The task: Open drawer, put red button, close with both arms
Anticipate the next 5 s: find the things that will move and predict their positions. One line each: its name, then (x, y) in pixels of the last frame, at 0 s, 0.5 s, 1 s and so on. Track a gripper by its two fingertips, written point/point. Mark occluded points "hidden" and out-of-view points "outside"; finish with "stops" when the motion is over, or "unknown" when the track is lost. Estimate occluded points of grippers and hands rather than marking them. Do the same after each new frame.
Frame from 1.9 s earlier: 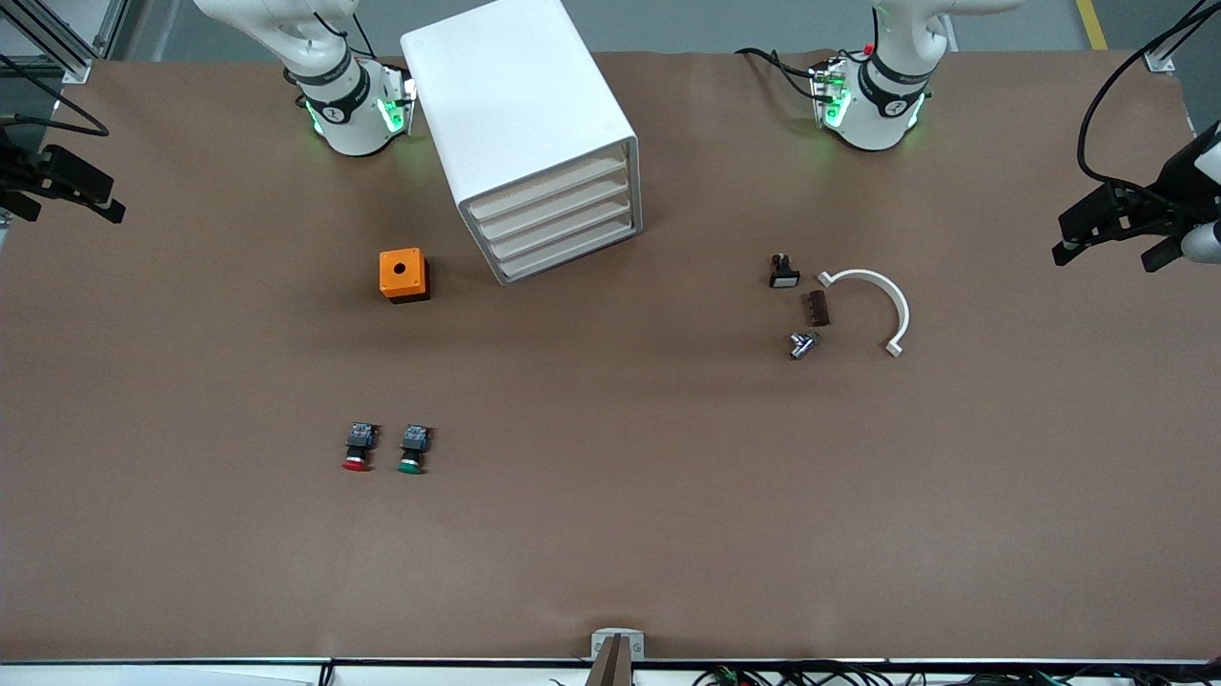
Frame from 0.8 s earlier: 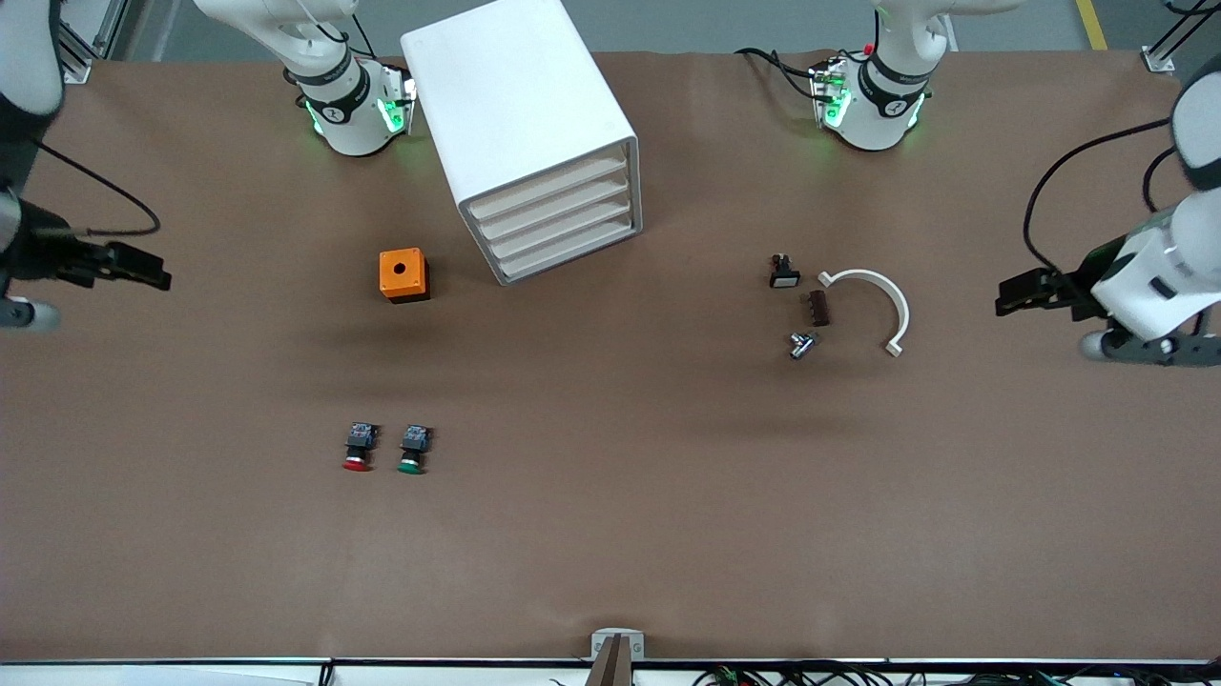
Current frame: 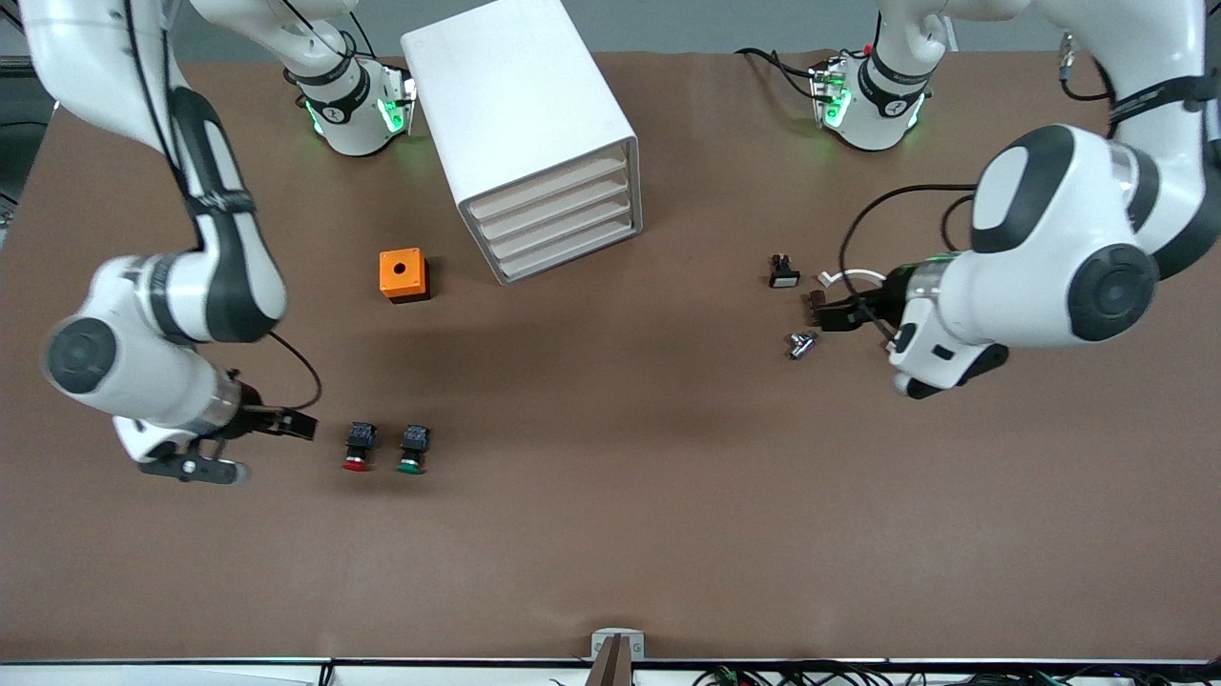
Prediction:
red push button: (359, 448) (359, 448) (359, 448) (359, 448) (357, 441) (350, 419) (362, 389) (394, 359) (435, 338) (485, 314) (525, 286)
white cabinet drawer: (527, 122) (527, 122) (527, 122) (527, 122) (527, 122) (527, 122) (527, 122) (527, 122) (527, 122) (542, 161) (553, 191)
robot's left gripper: (819, 311)/(877, 287) (723, 326)/(746, 270) (674, 306)/(678, 260) (631, 270)/(629, 237) (605, 243)/(603, 218) (593, 231)/(591, 207) (585, 214)/(583, 196) (580, 202)/(580, 193) (581, 203)/(581, 197) (599, 231)/(599, 225) (612, 252)/(612, 246)
robot's right gripper: (256, 427)/(311, 435) (307, 452)/(358, 460) (320, 441)/(368, 451) (338, 432)/(379, 444) (352, 434)/(372, 440) (337, 408)/(359, 416) (369, 359)/(391, 371) (399, 335)/(419, 350) (438, 317)/(457, 334) (493, 292)/(510, 310) (539, 265)/(552, 286)

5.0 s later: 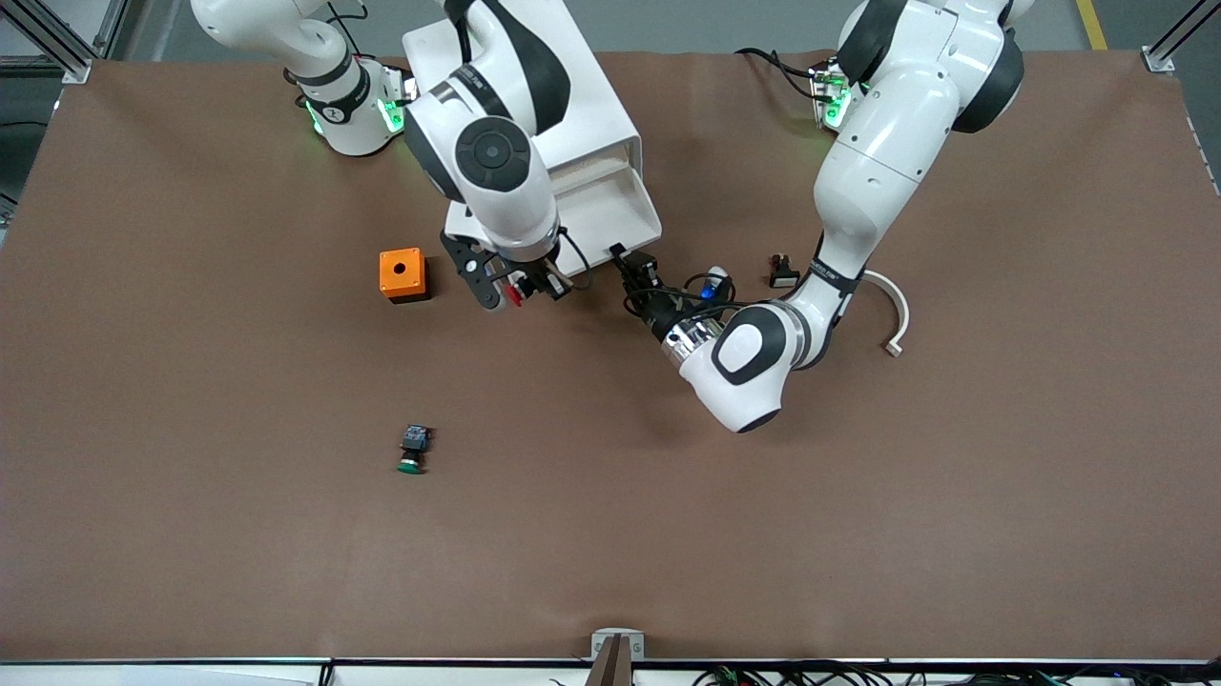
red push button: (525, 286) (565, 259) (585, 243) (587, 237) (586, 234) (586, 234) (586, 234) hidden hidden hidden hidden
white cabinet drawer: (553, 191) (555, 196) (555, 198) (555, 198) (555, 198) (555, 198) (555, 198) (555, 198) (548, 180) (539, 155) (529, 129)
robot's left gripper: (612, 252)/(612, 246) (623, 270)/(623, 254) (629, 299)/(649, 257) (644, 327)/(679, 286) (664, 388)/(704, 352) (645, 401)/(693, 373) (610, 369)/(659, 345) (570, 325)/(620, 306) (550, 286)/(599, 269) (531, 261)/(578, 241) (526, 244)/(570, 221)
robot's right gripper: (539, 265)/(552, 286) (580, 240)/(591, 260) (597, 225)/(608, 244) (593, 217)/(605, 239) (590, 209)/(615, 254) (507, 237)/(551, 279) (318, 279)/(381, 304) (157, 292)/(229, 300) (84, 297)/(161, 296) (41, 300)/(123, 300) (30, 263)/(110, 264)

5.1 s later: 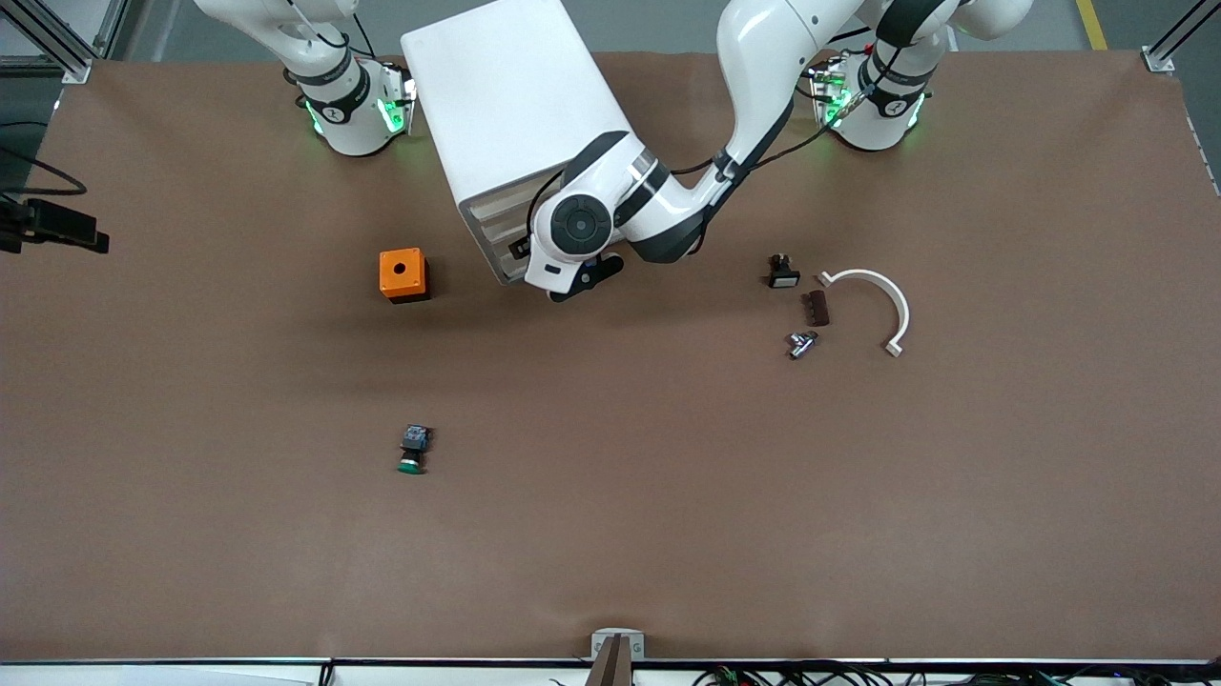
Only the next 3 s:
robot's left gripper: (525, 242)/(569, 219) (536, 255)/(582, 232) (649, 321)/(703, 291) (834, 287)/(902, 269) (934, 244)/(1007, 236) (1046, 250)/(1121, 244) (1091, 256)/(1172, 248)

